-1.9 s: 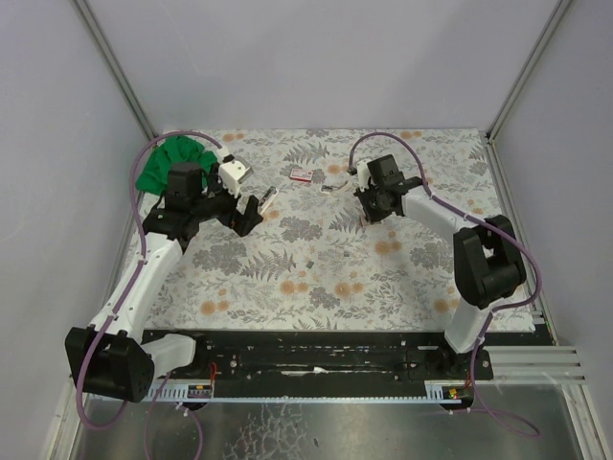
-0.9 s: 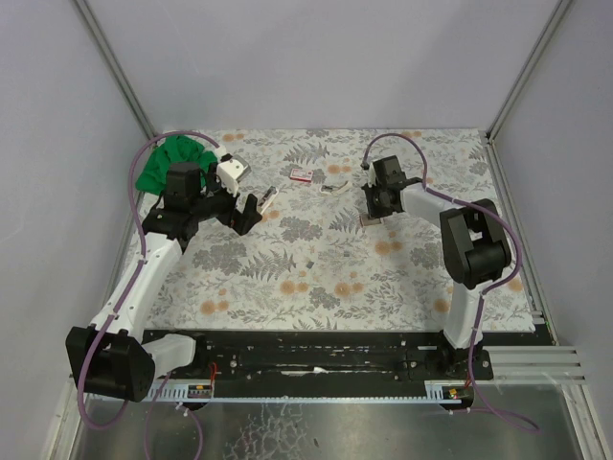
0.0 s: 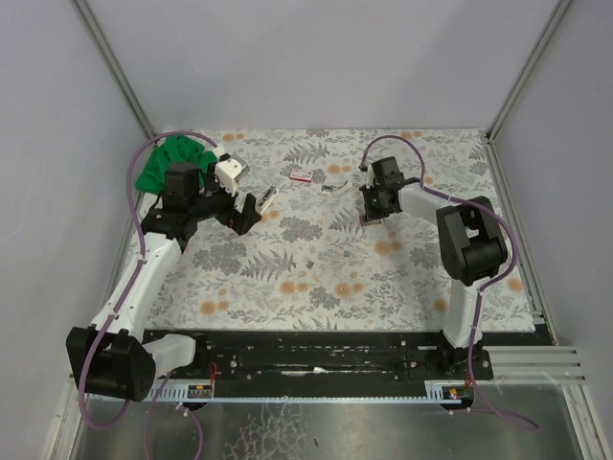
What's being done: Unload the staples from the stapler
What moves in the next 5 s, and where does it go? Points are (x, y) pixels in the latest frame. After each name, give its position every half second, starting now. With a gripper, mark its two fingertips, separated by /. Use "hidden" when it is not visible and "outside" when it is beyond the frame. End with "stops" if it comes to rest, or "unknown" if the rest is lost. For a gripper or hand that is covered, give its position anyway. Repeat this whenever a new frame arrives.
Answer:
robot's right gripper: (367, 218)/(367, 218) (366, 218)/(367, 217) (366, 216)/(369, 215) (361, 214)/(367, 210) (343, 248)/(345, 242) (344, 254)/(346, 249) (344, 254)/(345, 250) (345, 253)/(345, 253) (346, 241)/(346, 241) (346, 239)/(347, 236) (347, 252)/(348, 249)

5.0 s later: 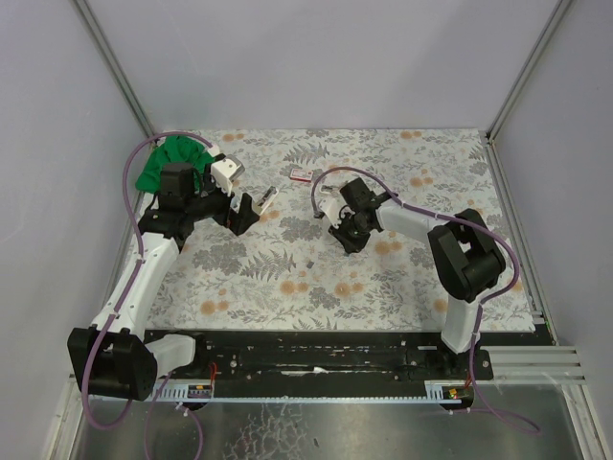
robot's right gripper: (347, 252)/(348, 249) (346, 254)/(348, 252) (344, 252)/(344, 252) (345, 235)/(346, 234) (344, 231)/(365, 209) (342, 233)/(363, 213) (343, 245)/(356, 234) (345, 248)/(354, 240) (343, 249)/(352, 241) (345, 251)/(351, 245) (348, 250)/(349, 249)

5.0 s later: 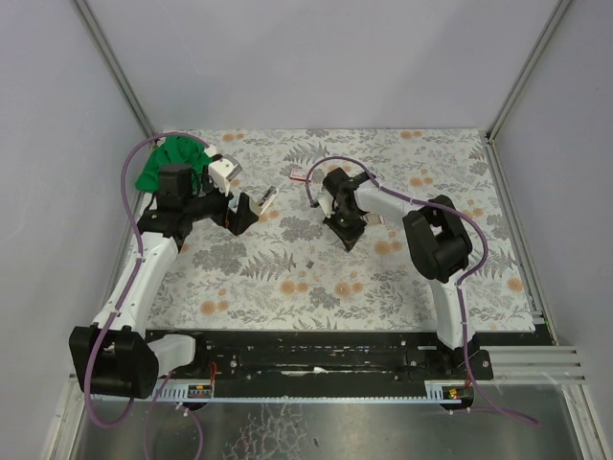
short grey staple strip: (347, 250) (347, 249) (347, 246) (347, 246) (347, 246) (347, 246) (346, 246) (344, 237) (364, 219) (369, 217) hidden
robot's right gripper: (348, 250)/(349, 249) (347, 247)/(347, 247) (351, 234)/(351, 234) (348, 243)/(351, 240) (345, 247)/(348, 245) (346, 248)/(347, 247) (347, 246)/(347, 246) (343, 236)/(343, 236) (361, 217)/(361, 217) (365, 217)/(367, 216) (349, 234)/(359, 228)

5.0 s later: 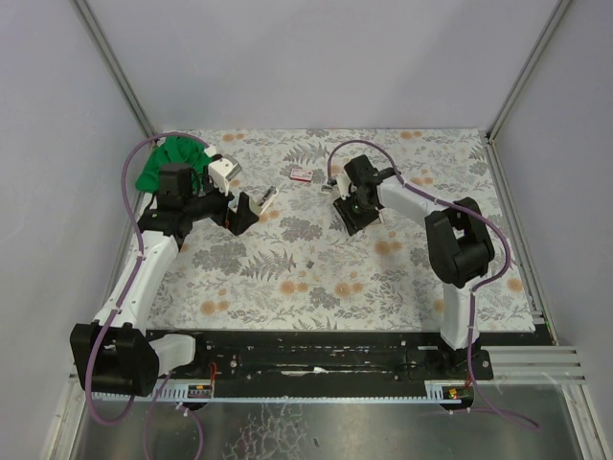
robot's right gripper: (349, 234)/(359, 228) (348, 241)/(362, 234) (345, 236)/(361, 229) (343, 231)/(358, 224) (349, 225)/(357, 221) (350, 223)/(357, 220) (352, 232)/(366, 225) (362, 237)/(377, 230) (366, 228)/(381, 220) (362, 225)/(380, 216) (350, 218)/(365, 210)

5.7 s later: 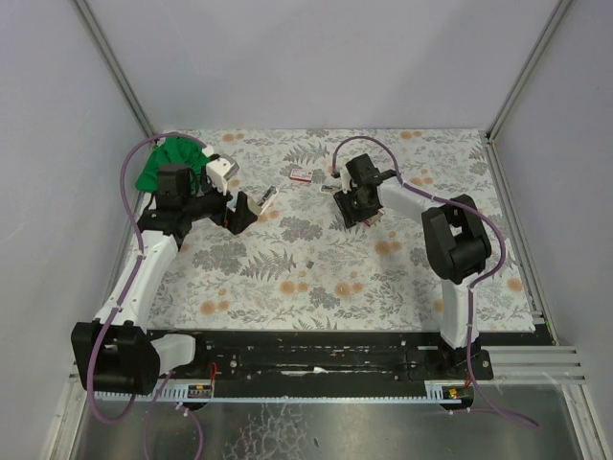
robot's right gripper: (346, 226)/(358, 221) (348, 227)/(358, 223) (349, 226)/(356, 223) (351, 225)/(356, 223) (352, 224)/(355, 223) (352, 223)/(355, 222) (352, 220)/(356, 218) (362, 218)/(366, 216) (371, 215)/(375, 213) stops

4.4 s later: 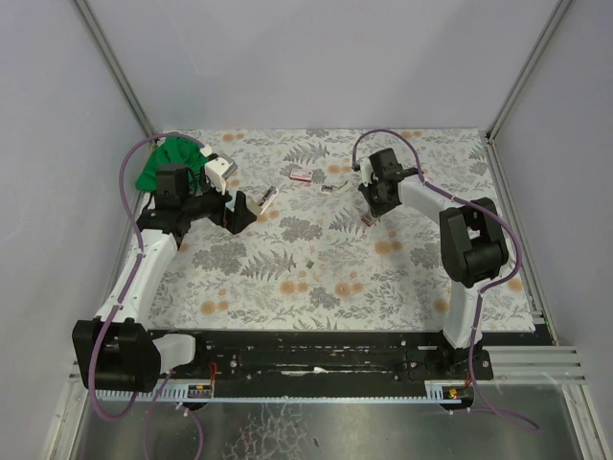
robot's right gripper: (374, 214)/(377, 212) (373, 216)/(377, 214) (371, 215)/(376, 213) (370, 215)/(374, 213) (368, 215)/(375, 211) (347, 218)/(360, 202) (316, 268)/(327, 240) (311, 274)/(325, 249) (312, 264)/(328, 239) (317, 250)/(334, 225) (319, 243)/(334, 224)

